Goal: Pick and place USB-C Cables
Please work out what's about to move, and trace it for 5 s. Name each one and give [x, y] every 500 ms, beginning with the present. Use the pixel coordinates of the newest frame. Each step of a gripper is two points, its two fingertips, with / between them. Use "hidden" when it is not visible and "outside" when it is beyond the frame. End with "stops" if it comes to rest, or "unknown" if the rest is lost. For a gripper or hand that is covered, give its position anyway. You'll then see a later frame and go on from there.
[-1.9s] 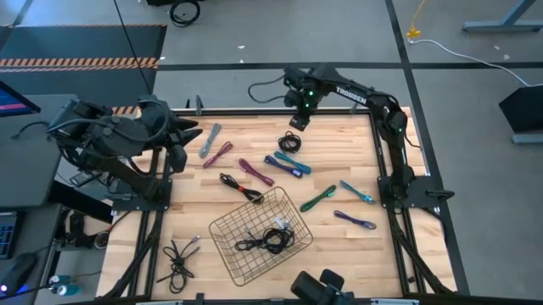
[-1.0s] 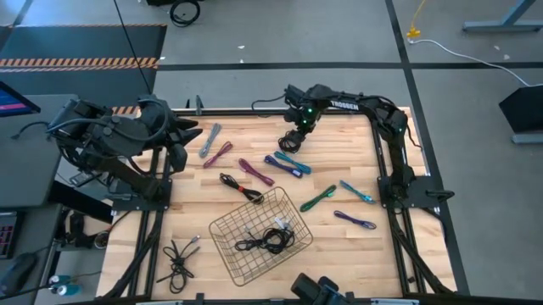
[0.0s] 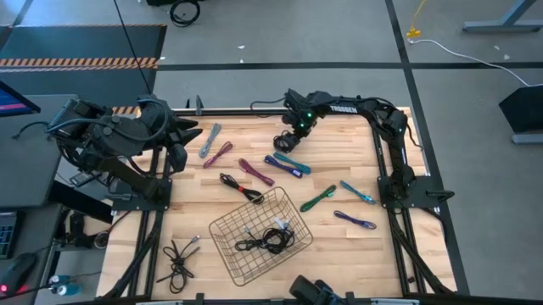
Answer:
robot's right gripper: [288, 146]/[294, 141] [291, 145]/[297, 138] [290, 147]/[296, 141] [285, 146]/[292, 141] [287, 143]/[287, 143] [288, 152]/[292, 148] [288, 150]/[288, 141] [292, 150]/[293, 141] [278, 137]/[280, 130] [274, 144]/[277, 139] [279, 150]/[282, 144]

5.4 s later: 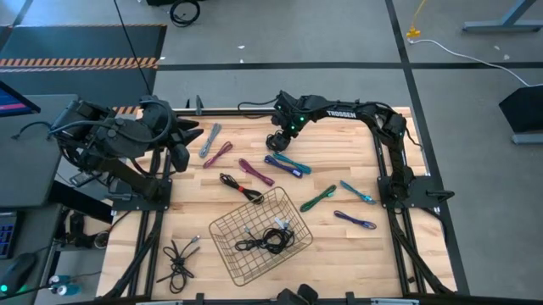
coiled black cable: [277, 141] [276, 141] [275, 141] [275, 141] [274, 141] [274, 141] [274, 141] [283, 141] [297, 140] [294, 138] [292, 138]
robot's right gripper: [277, 145]/[281, 139] [278, 146]/[283, 141] [287, 150]/[292, 145] [280, 148]/[285, 144] [280, 144]/[286, 140] [278, 142]/[282, 139] [280, 141]/[280, 140] [283, 151]/[283, 151] [302, 146]/[302, 146] [299, 143]/[299, 143] [304, 149]/[305, 146]

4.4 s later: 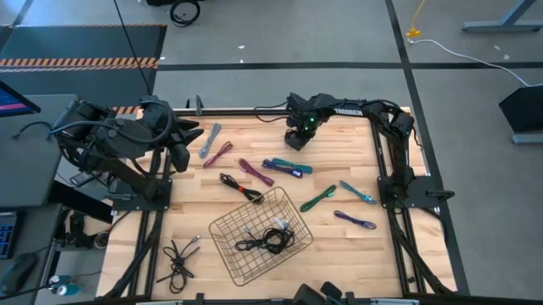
coiled black cable: [294, 138] [292, 138] [293, 138] [292, 138] [292, 138] [291, 138] [291, 135] [288, 129] [278, 150] [271, 186] [271, 204]
robot's right gripper: [300, 143]/[300, 143] [302, 150]/[303, 148] [303, 147]/[304, 140] [301, 145]/[301, 137] [298, 145]/[297, 137] [299, 150]/[298, 143] [298, 146]/[298, 145] [289, 131]/[289, 130] [281, 158]/[281, 157] [269, 219]/[269, 218] [268, 237]/[268, 236]

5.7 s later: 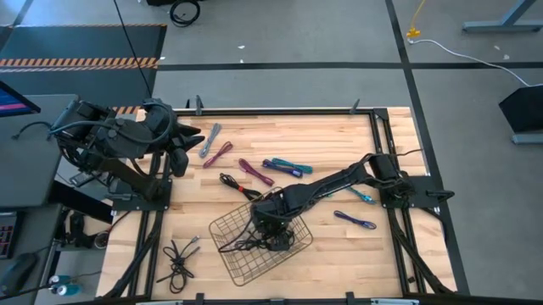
robot's left gripper: [201, 132]/[205, 138] [201, 131]/[205, 138] [201, 131]/[205, 138] [202, 141]/[205, 148] [214, 182]/[216, 188] [230, 234]/[232, 237] [216, 277]/[216, 277] [199, 288]/[199, 288] [178, 251]/[178, 252] [184, 252]/[185, 256] [182, 264]/[184, 276]
robot's right gripper: [270, 234]/[270, 233] [270, 236]/[270, 231] [268, 234]/[268, 228] [269, 216]/[268, 209] [287, 148]/[287, 142] [312, 99]/[315, 92] [311, 95]/[313, 89] [310, 97]/[312, 91] stops

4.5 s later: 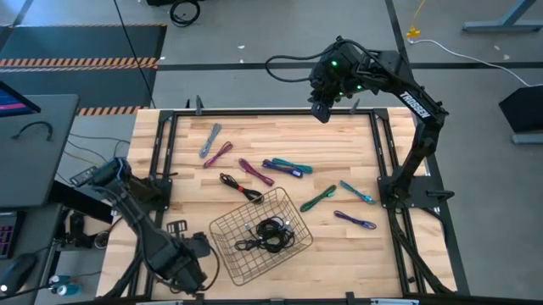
loosely tied black cable: [178, 265] [178, 265] [178, 265] [178, 265] [179, 265] [181, 263] [185, 259] [204, 239] [232, 222] [254, 228] [258, 242]
robot's left gripper: [184, 252]/[185, 256] [182, 264]/[184, 276] [179, 264]/[179, 276] [179, 266]/[179, 277] [180, 265]/[180, 276] [181, 261]/[181, 270] [191, 265]/[192, 266] [191, 235]/[191, 236] [236, 214]/[237, 214] [258, 215]/[259, 216] [266, 240]/[267, 241]
robot's right gripper: [309, 100]/[312, 95] [308, 100]/[311, 94] [308, 99]/[311, 94] [308, 100]/[311, 94] [307, 99]/[310, 94] [307, 99]/[310, 94] [307, 100]/[310, 94] [307, 100]/[310, 94] [308, 98]/[311, 92] [312, 92]/[315, 86] [317, 84]/[320, 79]

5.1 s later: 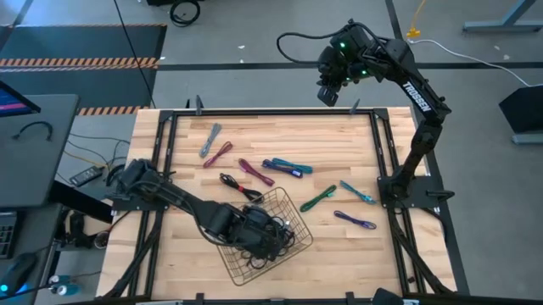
loosely tied black cable: [258, 246] [253, 249] stops
robot's left gripper: [264, 242]/[265, 243] [255, 245]/[256, 246] [253, 248]/[254, 249] [255, 250]/[256, 251] [256, 248]/[257, 248] [258, 244]/[265, 249] [263, 209]/[271, 214] [242, 149]/[251, 155] [197, 97]/[206, 105] [179, 87]/[188, 95] [179, 87]/[188, 95]
robot's right gripper: [317, 84]/[320, 78] [317, 84]/[320, 78] [317, 84]/[320, 78] [317, 84]/[320, 78] [317, 84]/[320, 78] [317, 84]/[320, 78] [317, 84]/[320, 78] [318, 85]/[321, 79] [325, 96]/[328, 92] [333, 157]/[336, 153] [361, 185]/[366, 181]

